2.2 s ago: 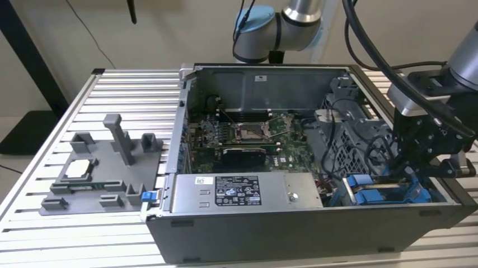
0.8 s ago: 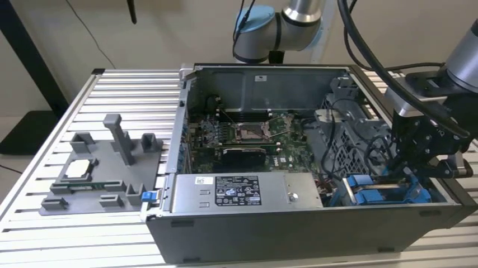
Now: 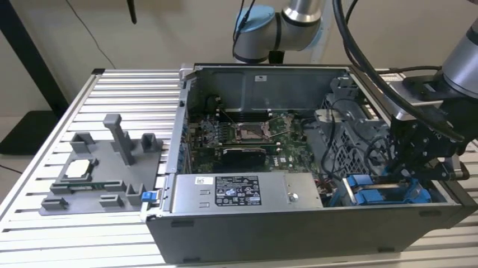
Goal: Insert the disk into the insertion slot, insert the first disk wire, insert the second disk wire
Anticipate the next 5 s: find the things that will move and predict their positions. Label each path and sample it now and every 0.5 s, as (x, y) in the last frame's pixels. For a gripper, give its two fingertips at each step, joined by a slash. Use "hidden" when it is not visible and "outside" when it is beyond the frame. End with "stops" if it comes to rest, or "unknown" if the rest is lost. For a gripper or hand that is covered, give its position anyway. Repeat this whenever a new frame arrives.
gripper: (393, 173)/(393, 173) (384, 148)/(412, 193) (386, 145)/(415, 190) (388, 142)/(418, 187) (389, 141)/(419, 186) (389, 141)/(419, 185) (389, 141)/(420, 185) (390, 139)/(421, 184) (391, 136)/(423, 181) (392, 134)/(424, 179) (392, 130)/(423, 176)

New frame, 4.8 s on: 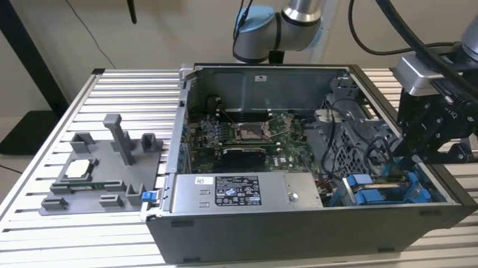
gripper: (392, 132)/(424, 177) (393, 129)/(423, 174) (393, 127)/(422, 172) (393, 124)/(422, 169) (395, 123)/(424, 168) (396, 121)/(425, 166) (400, 119)/(429, 164) (404, 119)/(434, 164) stops

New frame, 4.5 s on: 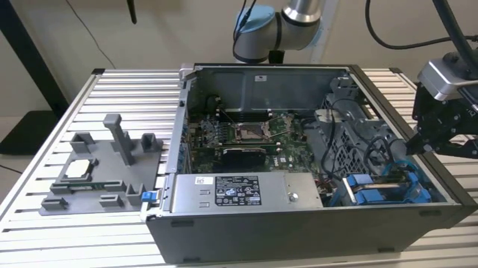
gripper: (404, 121)/(434, 166) (404, 122)/(434, 167) (404, 123)/(434, 168) (414, 149)/(414, 149) (415, 147)/(415, 147) (406, 123)/(437, 168) (406, 124)/(437, 169) (405, 126)/(435, 171) (405, 126)/(435, 171) (405, 126)/(435, 171) (414, 151)/(414, 151)

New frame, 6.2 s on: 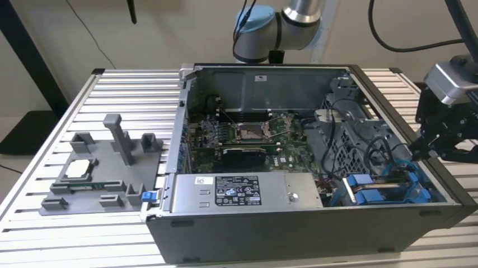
gripper: (408, 125)/(439, 171) (408, 127)/(439, 173) (417, 153)/(417, 153) (417, 153)/(417, 153) (417, 154)/(417, 154) (417, 154)/(417, 154) (420, 150)/(420, 150) (417, 146)/(417, 146) (412, 144)/(412, 144) (405, 144)/(405, 144) (397, 144)/(397, 144)

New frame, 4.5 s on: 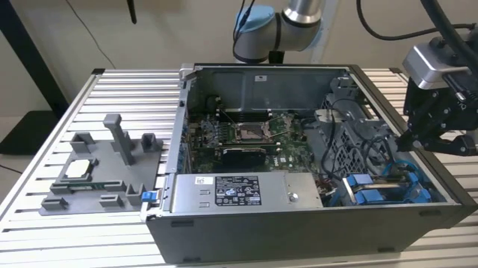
gripper: (405, 144)/(405, 144) (397, 144)/(397, 144) (388, 145)/(388, 145) (387, 148)/(387, 148) (389, 153)/(389, 153) (391, 158)/(391, 158) (390, 162)/(390, 162) (386, 164)/(386, 164) stops

